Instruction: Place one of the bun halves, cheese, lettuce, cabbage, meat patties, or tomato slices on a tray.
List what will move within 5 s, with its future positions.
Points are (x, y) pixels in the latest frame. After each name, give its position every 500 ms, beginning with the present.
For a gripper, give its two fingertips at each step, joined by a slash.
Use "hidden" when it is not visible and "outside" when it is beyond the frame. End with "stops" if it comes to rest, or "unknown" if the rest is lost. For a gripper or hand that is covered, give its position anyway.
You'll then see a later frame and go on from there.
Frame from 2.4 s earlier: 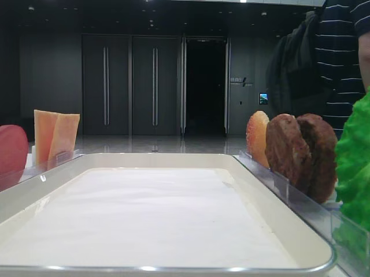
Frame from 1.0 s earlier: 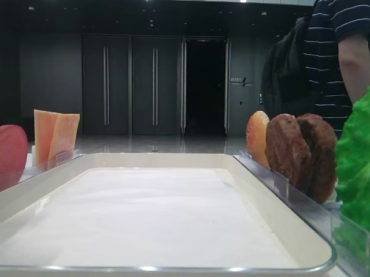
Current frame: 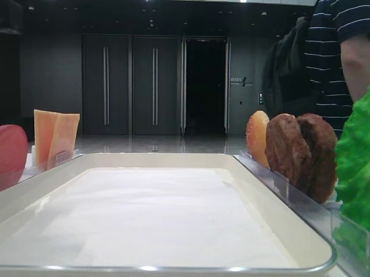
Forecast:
toasted bun half: hidden hidden hidden hidden hidden (118, 81) (153, 143) (166, 179) (159, 197) (145, 214) (136, 225)
black robot gripper: outside outside outside outside outside (86, 55)/(118, 44) (124, 116)/(151, 104) (138, 153)/(163, 140) (118, 171)/(151, 156) (85, 187)/(130, 170) (57, 176)/(106, 159)

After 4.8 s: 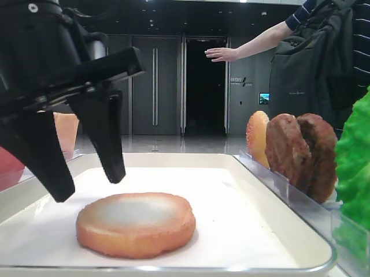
black robot gripper: (65, 197)/(117, 179) (45, 143)/(91, 130) (25, 89)/(65, 81) outside outside outside outside outside outside outside outside

